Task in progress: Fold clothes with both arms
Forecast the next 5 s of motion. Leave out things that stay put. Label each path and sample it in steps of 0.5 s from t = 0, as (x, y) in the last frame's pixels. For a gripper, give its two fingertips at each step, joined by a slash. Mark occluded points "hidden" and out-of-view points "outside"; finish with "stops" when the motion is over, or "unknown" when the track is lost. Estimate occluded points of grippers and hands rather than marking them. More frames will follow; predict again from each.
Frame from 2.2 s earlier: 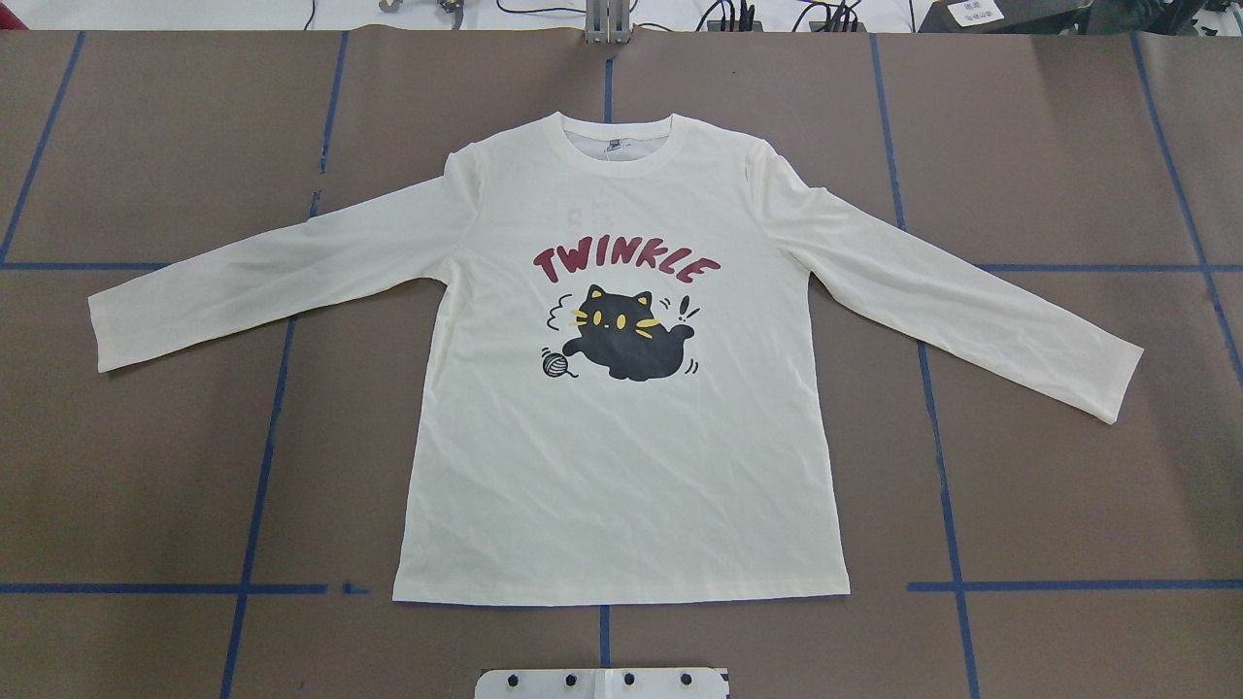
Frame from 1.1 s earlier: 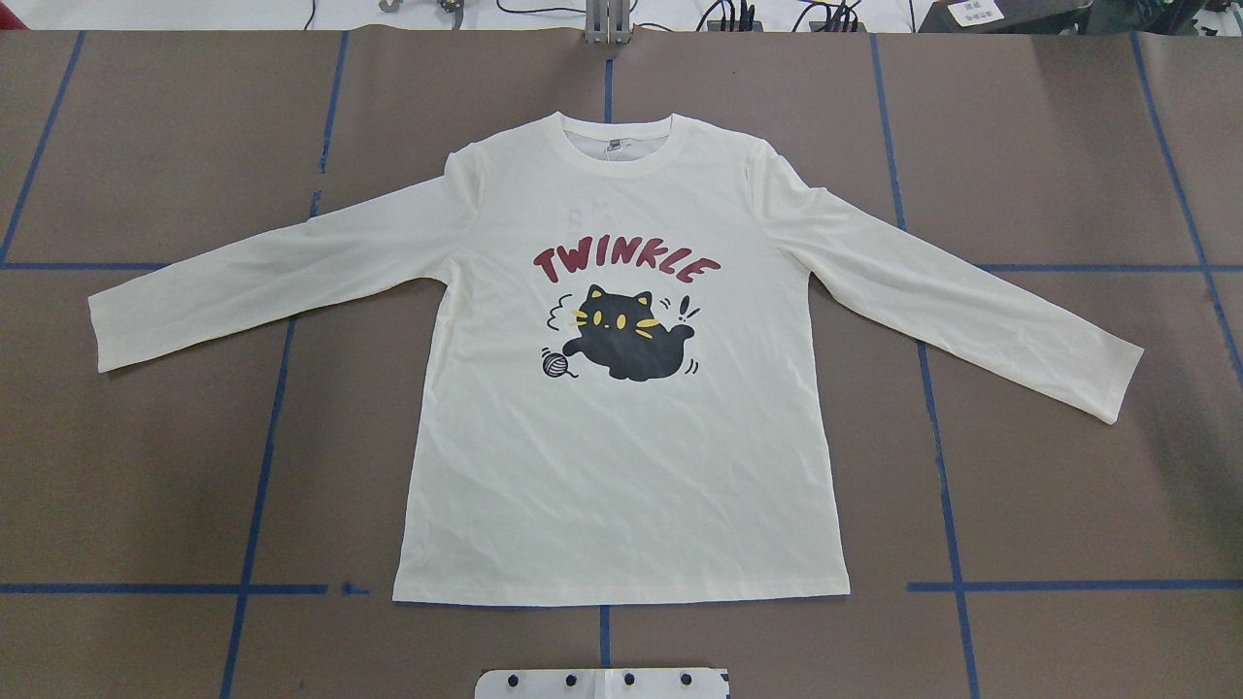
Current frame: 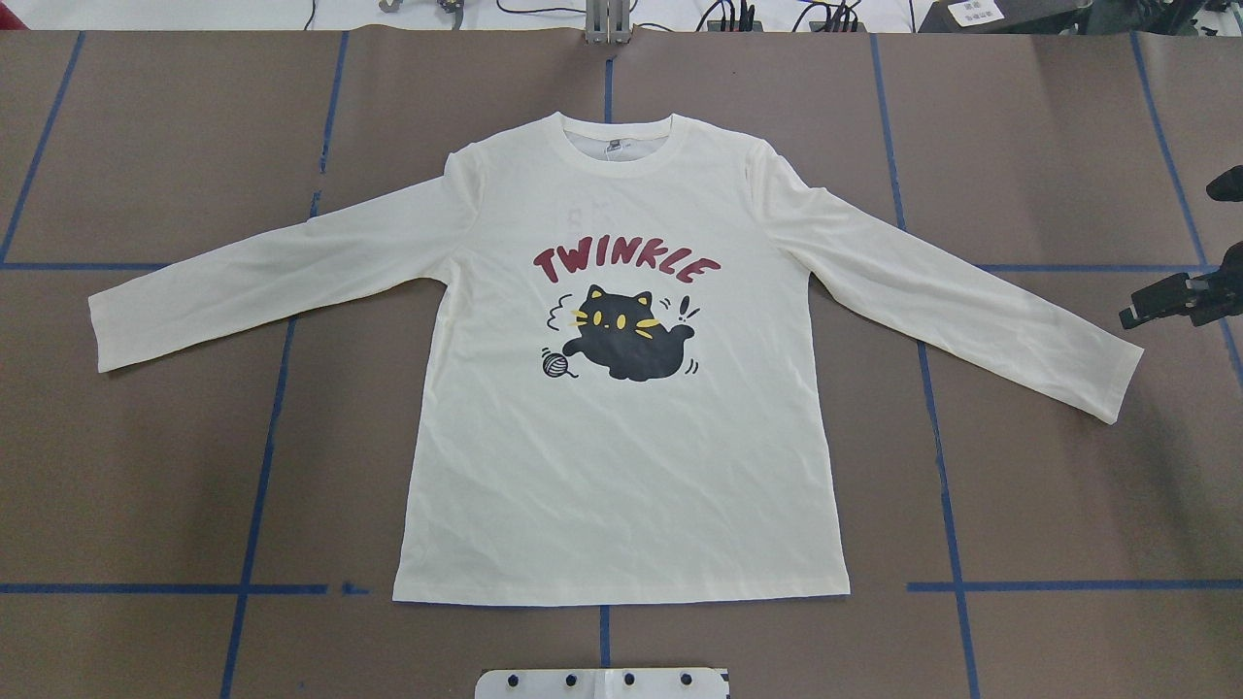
white long-sleeve shirt: (618, 357) (618, 357) (618, 357) (618, 357) (618, 357) (618, 357) (618, 357) (607, 355) (593, 355) (582, 357) (572, 359)
robot's right gripper: (1113, 341)/(1177, 335) (1109, 366)/(1172, 358) (1100, 371)/(1159, 363) (1099, 375)/(1149, 368) (1107, 380)/(1145, 375) (1121, 376)/(1125, 375) (1107, 360)/(1108, 360) (979, 301)/(980, 302) (775, 242)/(777, 242) (571, 186)/(573, 187) (469, 280)/(470, 280)

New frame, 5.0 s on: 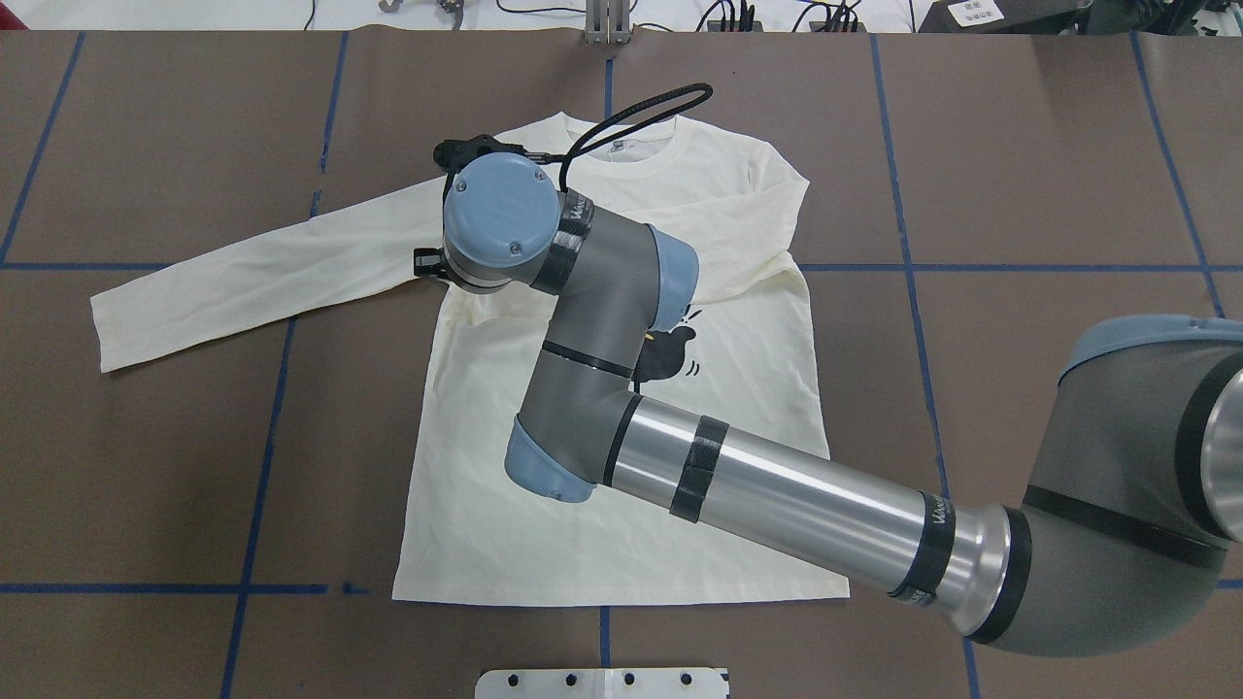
robot's left gripper: outside outside outside outside outside/(31, 259) (54, 314)/(124, 298) (68, 324)/(139, 309) (67, 325)/(138, 311) (66, 327)/(137, 312) (69, 328)/(135, 314) (79, 327)/(130, 317)
robot's right gripper: (467, 282)/(468, 282) (433, 277)/(454, 277) (394, 274)/(464, 275) (491, 263)/(570, 268) (728, 250)/(811, 245) (852, 254)/(934, 244) (887, 258)/(969, 249) stops

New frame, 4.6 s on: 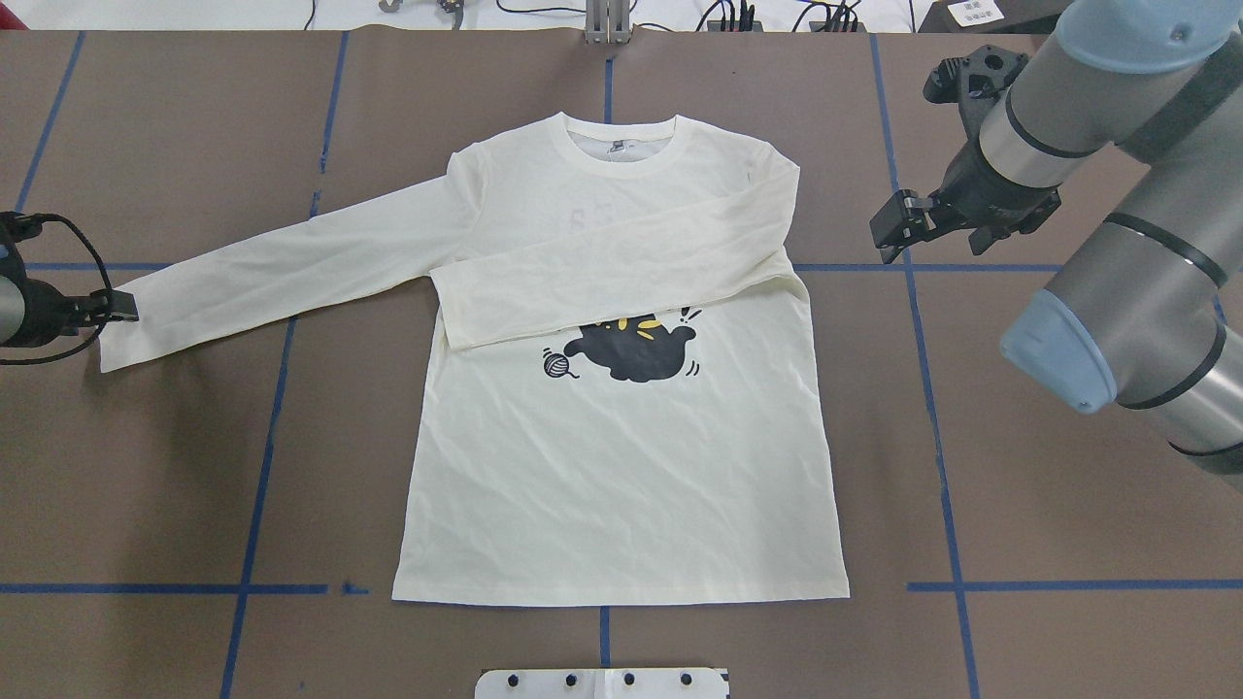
white long-sleeve shirt: (571, 359) (571, 359) (571, 359) (571, 359) (571, 359) (574, 359) (588, 359) (601, 362) (613, 365) (625, 369) (625, 369)
robot's left gripper: (70, 328)/(135, 314) (79, 328)/(129, 317) (83, 327)/(129, 316) (98, 325)/(120, 319) (112, 320)/(112, 320) (143, 315)/(144, 315) (244, 248)/(245, 248) (366, 217)/(367, 217) (566, 169)/(567, 168) (713, 231)/(714, 230) (765, 263)/(766, 262)
robot's right gripper: (886, 256)/(968, 248) (885, 256)/(967, 247) (884, 256)/(966, 248) (885, 256)/(967, 248) (885, 257)/(967, 248) (897, 256)/(979, 249) (951, 266)/(1036, 261) (985, 273)/(1071, 270) (1064, 308)/(1149, 303) (1087, 319)/(1172, 315) (1086, 319)/(1171, 315)

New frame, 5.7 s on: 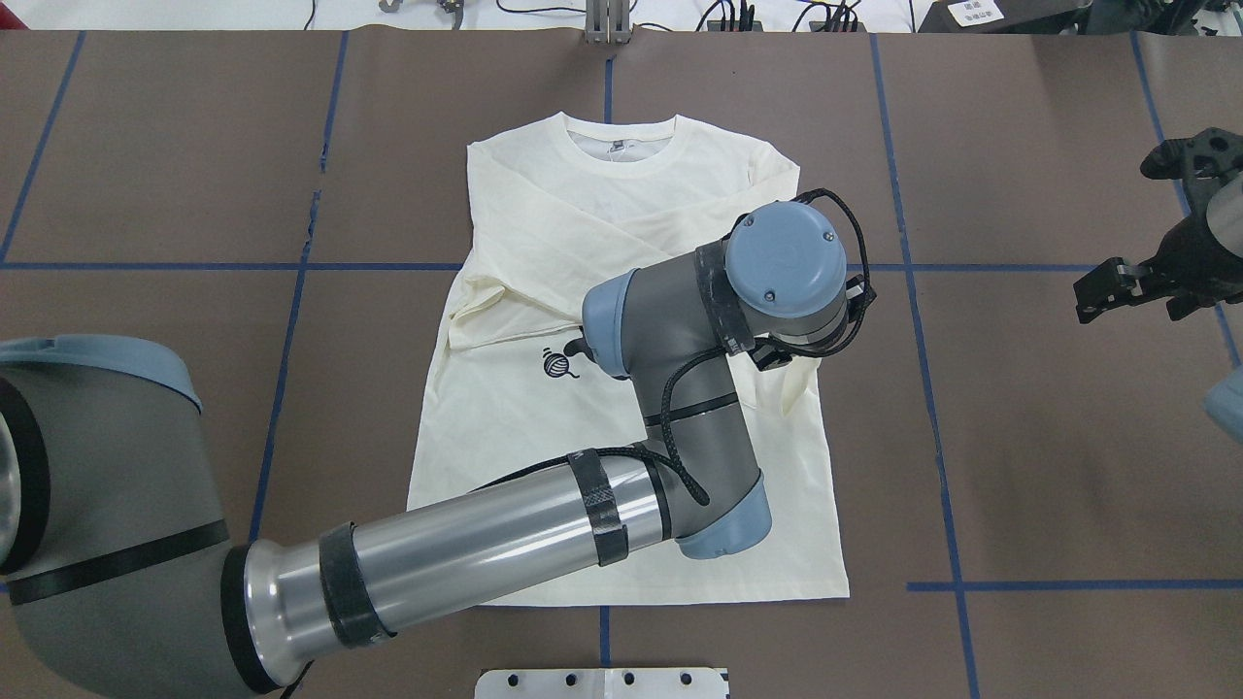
robot's left gripper: (806, 345)/(829, 331) (766, 359)/(836, 325) (654, 368)/(731, 348) (470, 393)/(549, 397) (397, 421)/(476, 428) (398, 430)/(477, 435) (400, 432)/(480, 436) (400, 432)/(479, 437) (397, 433)/(477, 438) (390, 450)/(469, 450) (377, 594)/(452, 573)
robot's right gripper: (1083, 316)/(1168, 312) (1079, 312)/(1163, 309) (999, 312)/(1080, 317) (879, 397)/(956, 413) (799, 536)/(876, 551) (794, 574)/(871, 588) (803, 576)/(873, 589) (816, 581)/(854, 588) (821, 584)/(831, 586) (817, 579)/(821, 580) (825, 563)/(829, 564)

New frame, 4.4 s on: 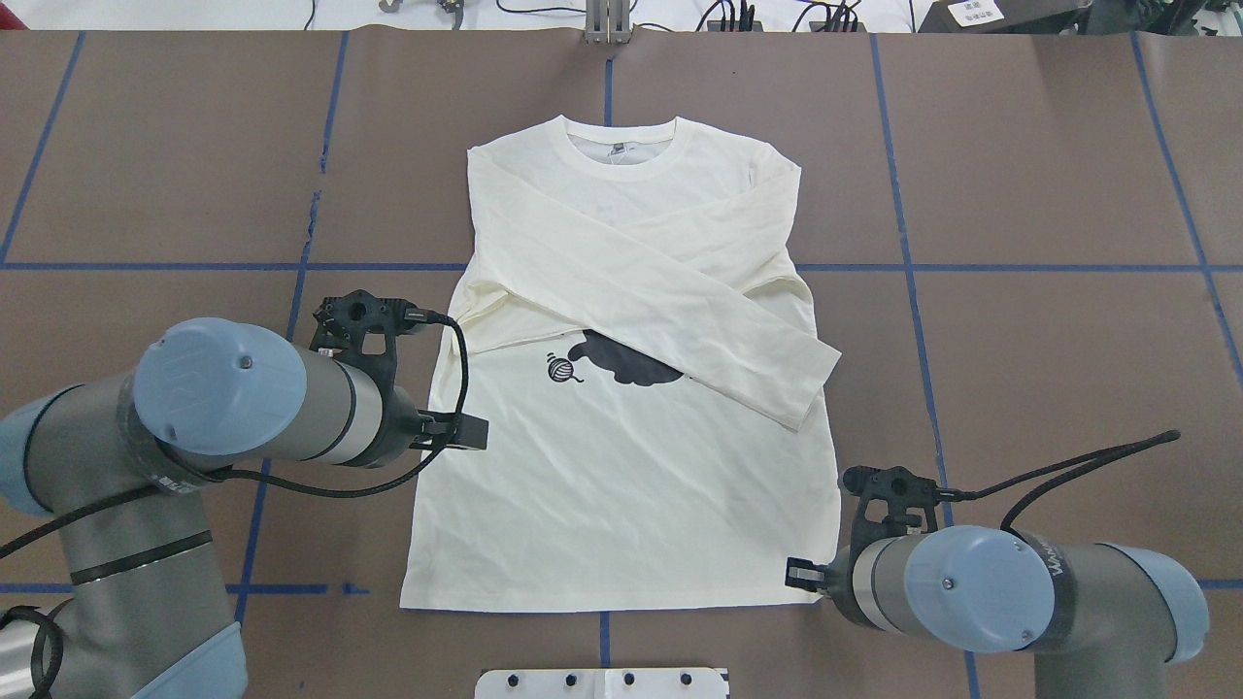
white long-sleeve shirt: (627, 373) (627, 373) (627, 373) (627, 373) (627, 373) (627, 373) (627, 373) (627, 373) (627, 375) (622, 406) (618, 473)
robot's left gripper: (393, 436)/(473, 440) (376, 552)/(451, 535) (389, 648)/(463, 622) (387, 611)/(458, 585) (374, 600)/(444, 576) (376, 604)/(444, 581) (391, 602)/(443, 585) (409, 597)/(429, 590) (424, 592)/(427, 590) (413, 625)/(417, 623) outside
robot's right gripper: (818, 581)/(822, 582) (824, 566)/(828, 567) (823, 555)/(827, 556) (822, 549)/(826, 550) (821, 549)/(825, 550) (822, 550)/(826, 551) (822, 548)/(826, 549) (823, 546)/(827, 547) (827, 539)/(831, 540) (841, 561)/(845, 562) (874, 648)/(879, 649)

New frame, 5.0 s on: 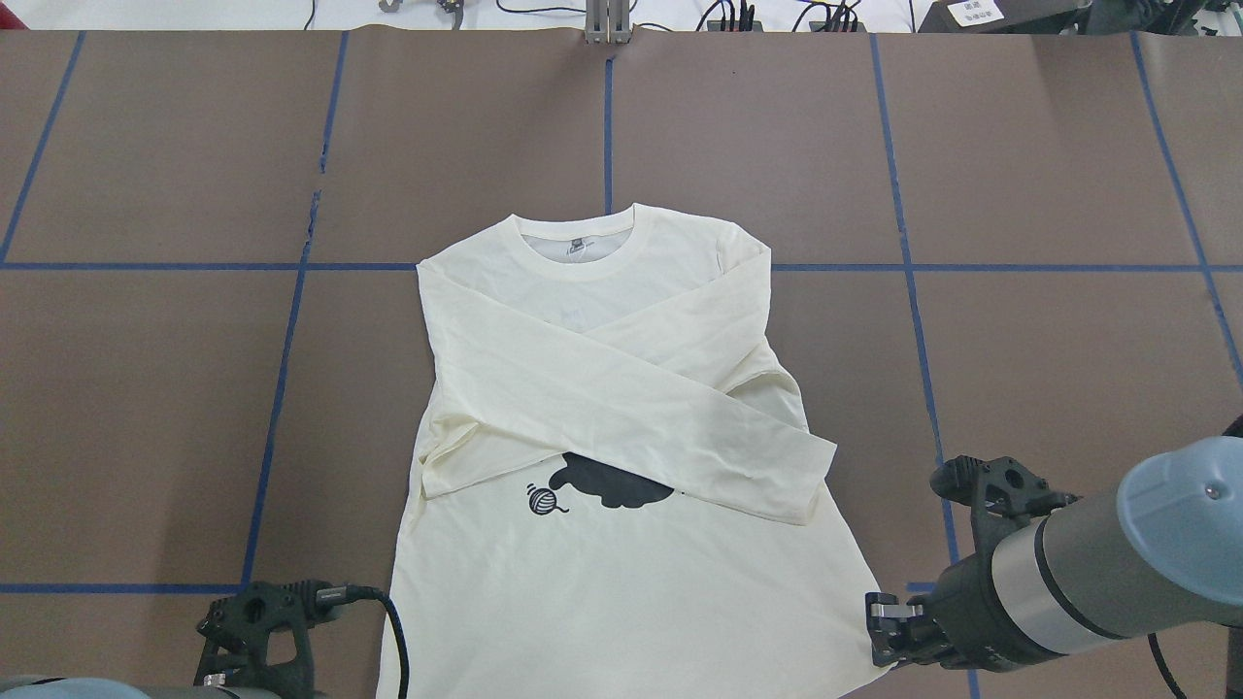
white long-sleeve shirt: (618, 480) (608, 458) (607, 404) (604, 373) (598, 347) (604, 329) stops
robot's left gripper: outside (379, 656)/(383, 656) (370, 518)/(374, 518) (369, 411)/(372, 410) (377, 292)/(380, 291) (388, 277)/(391, 276) (386, 264)/(389, 263) (397, 259)/(400, 258) (388, 255)/(426, 244) (366, 246)/(438, 225) (359, 245)/(436, 221)
robot's right gripper: (875, 651)/(879, 652) (839, 566)/(843, 567) (816, 404)/(820, 406) (794, 310)/(798, 312) (747, 206)/(751, 208) (748, 186)/(751, 187) (750, 188)/(753, 190) (742, 191)/(746, 193) (728, 188)/(761, 202) (732, 245)/(794, 269) (760, 356)/(824, 378)

